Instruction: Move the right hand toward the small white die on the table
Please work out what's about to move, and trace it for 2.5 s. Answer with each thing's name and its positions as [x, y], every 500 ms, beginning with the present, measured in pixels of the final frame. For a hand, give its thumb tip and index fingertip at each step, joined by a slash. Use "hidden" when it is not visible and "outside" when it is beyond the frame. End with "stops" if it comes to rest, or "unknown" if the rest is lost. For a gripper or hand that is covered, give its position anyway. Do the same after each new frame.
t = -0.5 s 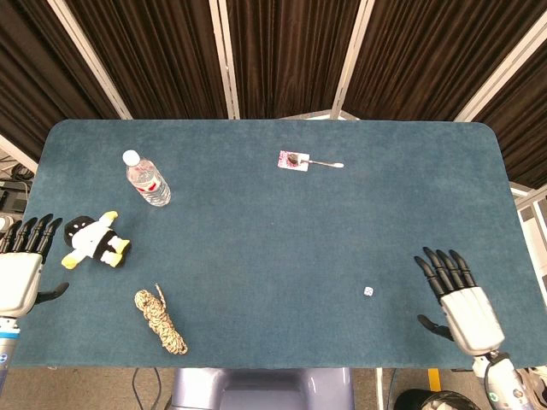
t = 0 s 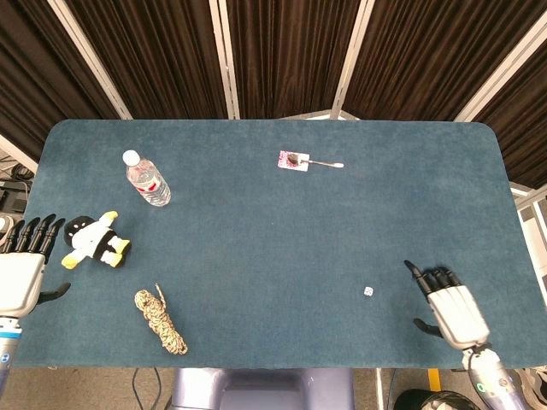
right robot hand: [415, 320]/[405, 261] [399, 320]/[380, 288] [395, 324]/[375, 292] [391, 324]/[370, 293] [389, 326]/[368, 296] [389, 330]/[368, 301]

